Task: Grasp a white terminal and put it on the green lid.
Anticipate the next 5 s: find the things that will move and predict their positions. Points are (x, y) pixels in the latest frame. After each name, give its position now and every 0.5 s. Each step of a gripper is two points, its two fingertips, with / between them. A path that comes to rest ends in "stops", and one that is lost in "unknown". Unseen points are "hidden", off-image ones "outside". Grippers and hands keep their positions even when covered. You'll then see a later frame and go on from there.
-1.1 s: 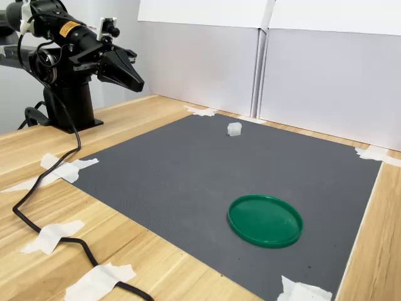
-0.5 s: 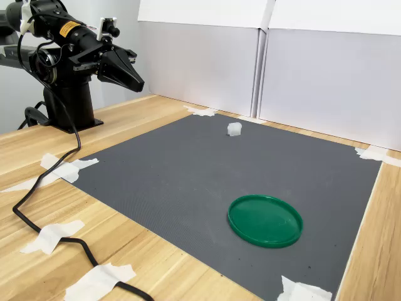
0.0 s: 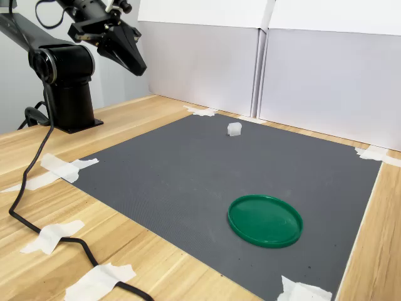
white terminal block: (234, 129) (234, 129) (234, 129) (234, 129) (234, 129) (234, 129) (234, 129) (234, 129) (234, 129) (236, 125) (245, 93)
black robot gripper: (144, 71)/(142, 73) (166, 27)/(165, 29) (196, 29)/(198, 29) (210, 50)/(221, 50) (220, 67)/(235, 69) (224, 86)/(240, 91) (224, 110)/(241, 116) (226, 123)/(242, 130) (228, 128)/(240, 134) (232, 127)/(238, 130) (241, 95)/(248, 98)

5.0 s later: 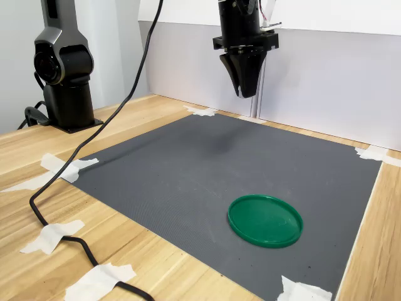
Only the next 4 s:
white terminal block: (246, 91) (238, 124) (252, 171) (255, 198) (252, 207) stops
black robot gripper: (241, 93)/(249, 96) (234, 127)/(239, 132) (249, 174)/(251, 180) (255, 192)/(260, 206) (251, 172)/(260, 191) (229, 81)/(236, 89) (206, 44)/(210, 47) (172, 49)/(172, 52) (146, 69)/(145, 71)

